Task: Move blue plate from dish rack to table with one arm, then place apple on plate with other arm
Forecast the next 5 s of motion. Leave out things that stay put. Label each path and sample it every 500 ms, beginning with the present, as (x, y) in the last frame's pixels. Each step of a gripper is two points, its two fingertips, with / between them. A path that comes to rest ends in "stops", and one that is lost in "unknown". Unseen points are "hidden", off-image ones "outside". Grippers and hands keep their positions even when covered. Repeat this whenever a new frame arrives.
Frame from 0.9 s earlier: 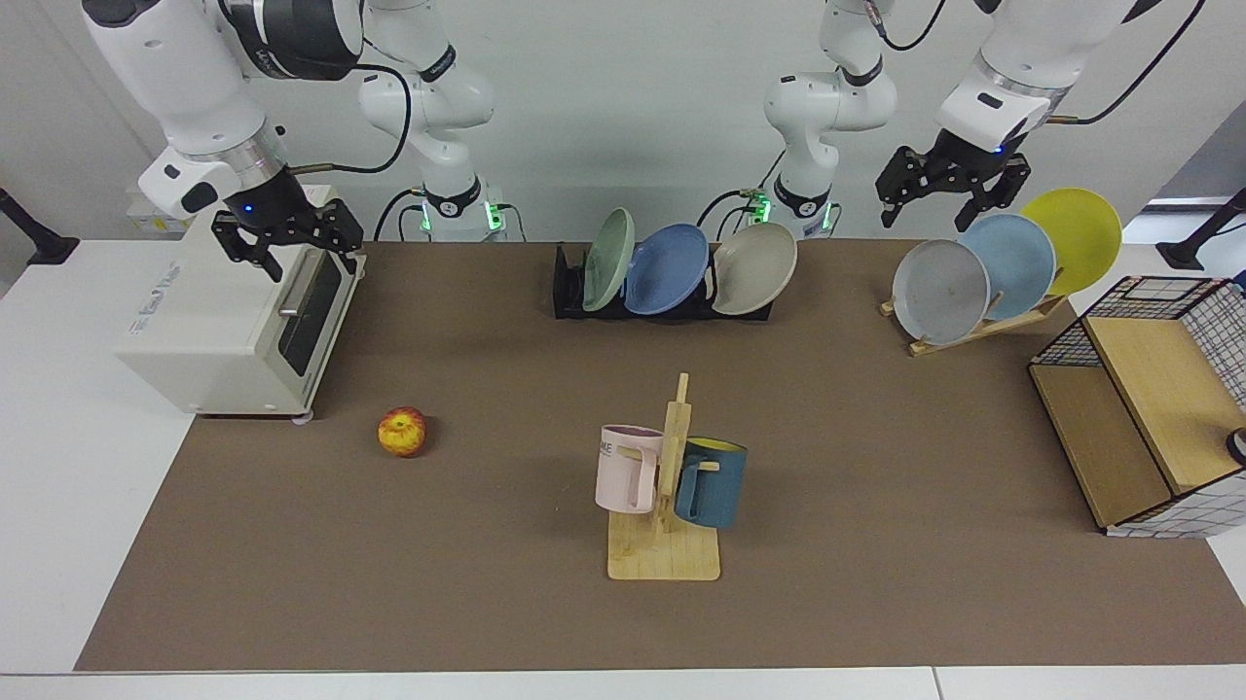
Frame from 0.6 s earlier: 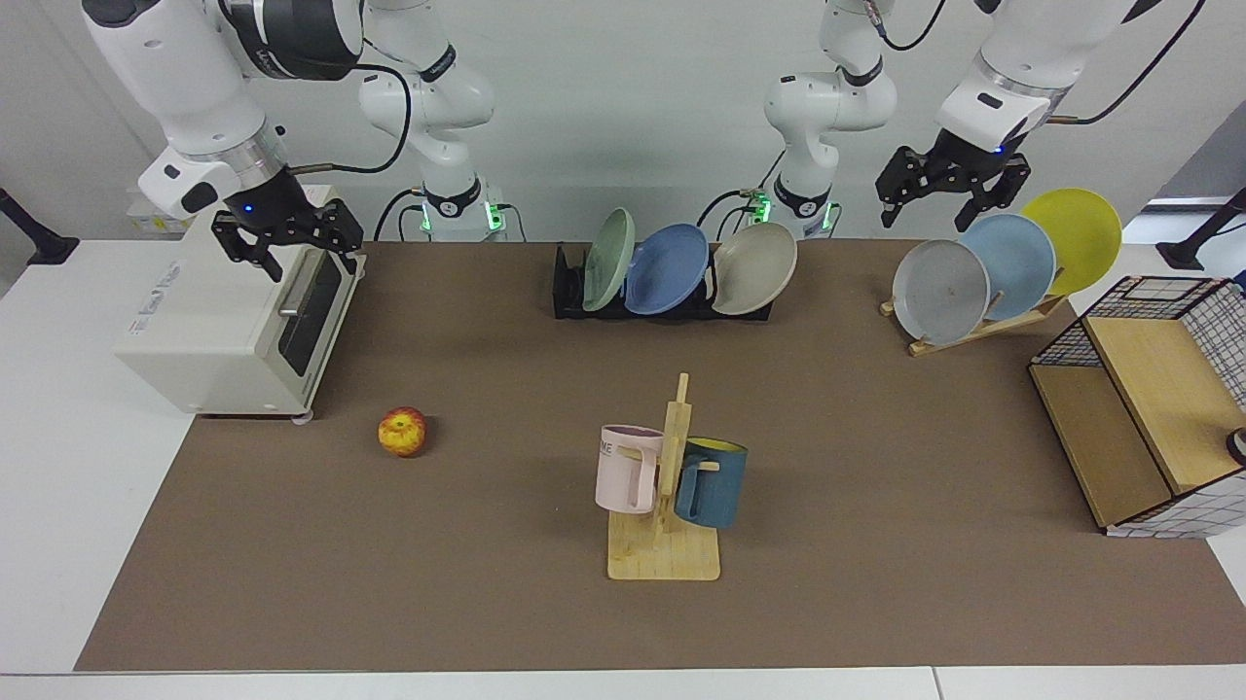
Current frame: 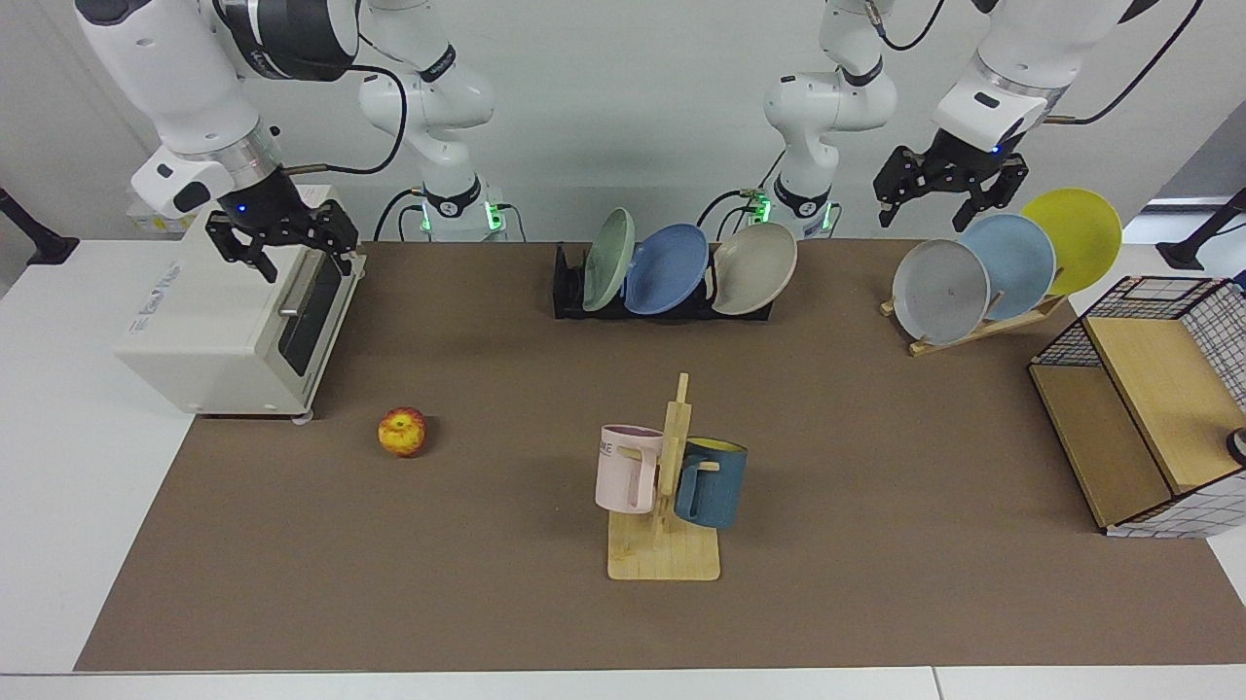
blue plate: (666, 268) (666, 268) (666, 268) (666, 268) (666, 268) (666, 266) (691, 261) (711, 311) (703, 344) (681, 360) (661, 376)
red-yellow apple: (401, 432) (401, 432) (401, 432) (400, 433) (397, 435) (388, 437) (381, 426) (371, 399) (385, 396) (406, 409) (433, 408)
left gripper: (271, 280)/(349, 272) (321, 364)/(397, 356) (350, 418)/(418, 410) (363, 433)/(424, 424) (370, 441)/(423, 433) (365, 441)/(415, 436) (356, 431)/(408, 425) (345, 404)/(399, 398) (359, 400)/(413, 396) (381, 413)/(435, 409) (407, 411)/(460, 408)
right gripper: (884, 226)/(958, 229) (852, 220)/(922, 226) (770, 229)/(832, 239) (715, 244)/(768, 256) (682, 254)/(722, 266) (688, 253)/(707, 261) (720, 248)/(732, 253) (748, 300)/(755, 305) (739, 334)/(745, 340) (716, 352)/(722, 358) (697, 367)/(702, 373)

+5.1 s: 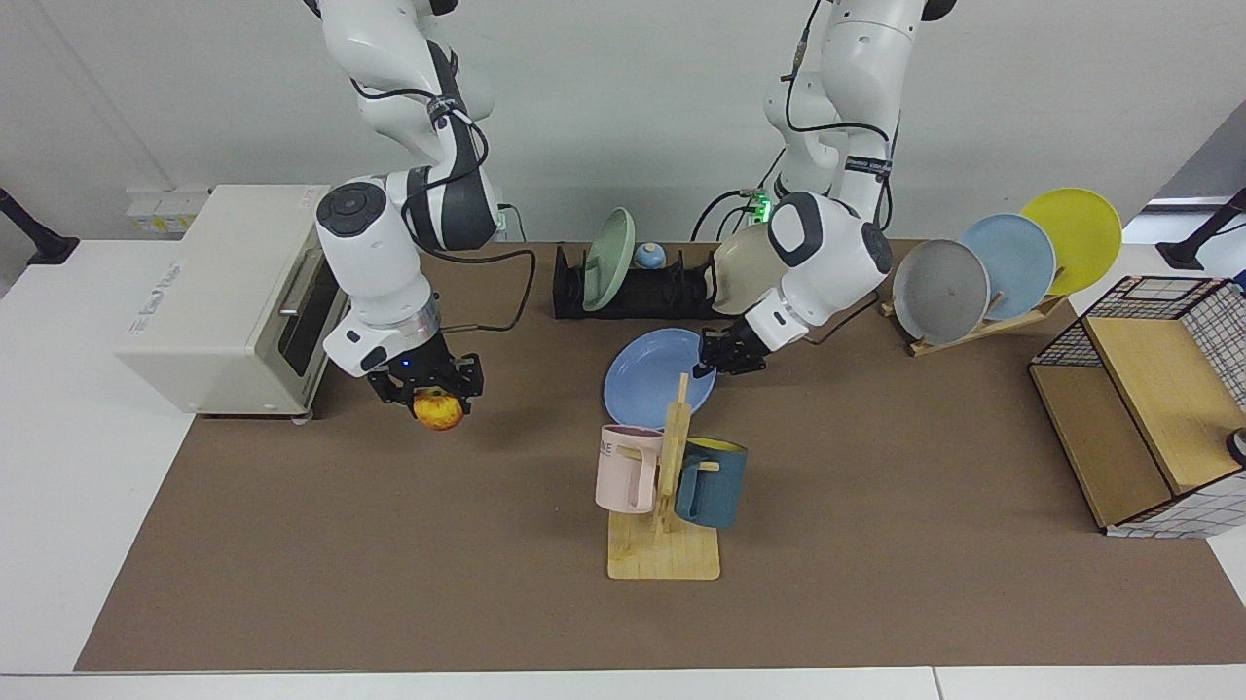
red-yellow apple: (438, 406) (436, 398) (496, 379) (567, 362) (648, 373) stops
left gripper: (413, 410)/(465, 406) (411, 402)/(463, 398) (471, 383)/(523, 381) (542, 364)/(592, 364) (625, 374)/(671, 375) (617, 377)/(664, 379) (606, 378)/(665, 380) (504, 357)/(570, 359) (372, 301)/(442, 297) (275, 268)/(350, 261) (278, 268)/(356, 261)
right gripper: (693, 369)/(699, 375) (678, 365)/(693, 377) (685, 358)/(736, 373) (750, 319)/(810, 333) (833, 258)/(905, 262) (866, 253)/(940, 255) (865, 245)/(941, 247) (877, 246)/(952, 247) stops

